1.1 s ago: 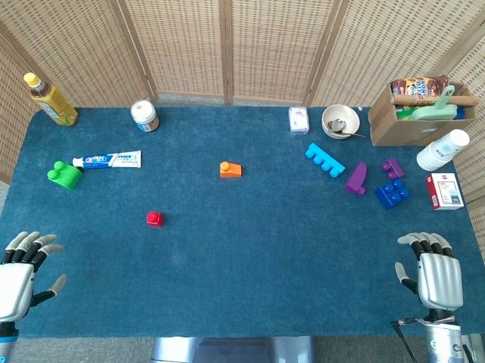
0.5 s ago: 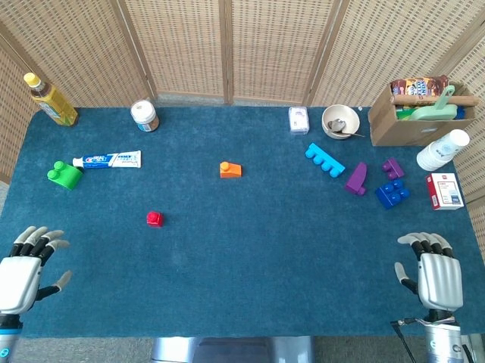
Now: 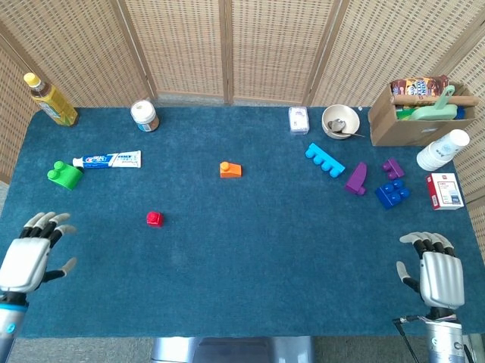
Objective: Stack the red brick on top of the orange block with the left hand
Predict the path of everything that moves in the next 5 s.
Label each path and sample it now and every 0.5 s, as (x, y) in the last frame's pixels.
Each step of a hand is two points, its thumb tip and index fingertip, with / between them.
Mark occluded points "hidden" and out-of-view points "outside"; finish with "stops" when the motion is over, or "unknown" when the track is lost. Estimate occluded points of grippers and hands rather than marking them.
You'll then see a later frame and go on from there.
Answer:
red brick: (155, 219) (155, 219) (155, 219) (155, 219) (155, 219) (154, 219) (153, 210) (162, 193) (178, 173) (201, 165) (217, 162)
left hand: (75, 259)/(75, 230) (99, 237)/(102, 206) (123, 230)/(128, 201) (138, 230)/(144, 204) (146, 229)/(150, 207) (151, 227)/(153, 210) (150, 218)/(151, 202) (160, 200)/(160, 184) (176, 180)/(176, 164) (200, 173)/(200, 156) (216, 169)/(216, 153)
right hand: (399, 262)/(401, 240) (403, 262)/(405, 239) (406, 261)/(409, 238) (411, 262)/(414, 239) (414, 264)/(417, 241) (415, 266)/(418, 243) (414, 267)/(417, 244) (416, 268)/(420, 245) (420, 270)/(424, 247) (427, 272)/(432, 250) (435, 275)/(440, 254)

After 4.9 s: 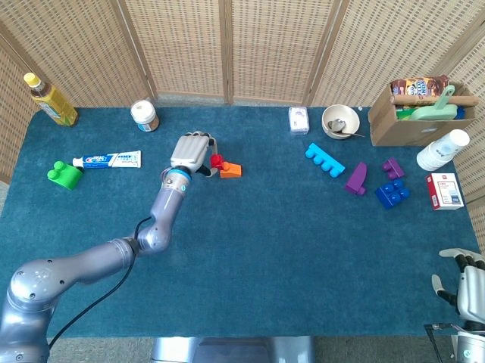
left hand: (216, 169)/(215, 153) (218, 169)/(218, 152) (219, 170)/(220, 153) (221, 170)/(222, 153) (223, 171)/(224, 154) (221, 173)/(222, 156) (218, 174)/(220, 155) (218, 172)/(222, 148) (212, 175)/(217, 149) (151, 197)/(152, 167) (82, 242)/(79, 212)
right hand: (434, 275)/(440, 253) (438, 277)/(444, 255) (440, 278)/(448, 256) (443, 280)/(450, 258) (445, 281)/(452, 259) (445, 281)/(452, 259) (444, 281)/(451, 259) (443, 279)/(450, 256) (443, 270)/(451, 248) (432, 252)/(438, 229) (417, 247)/(422, 223)

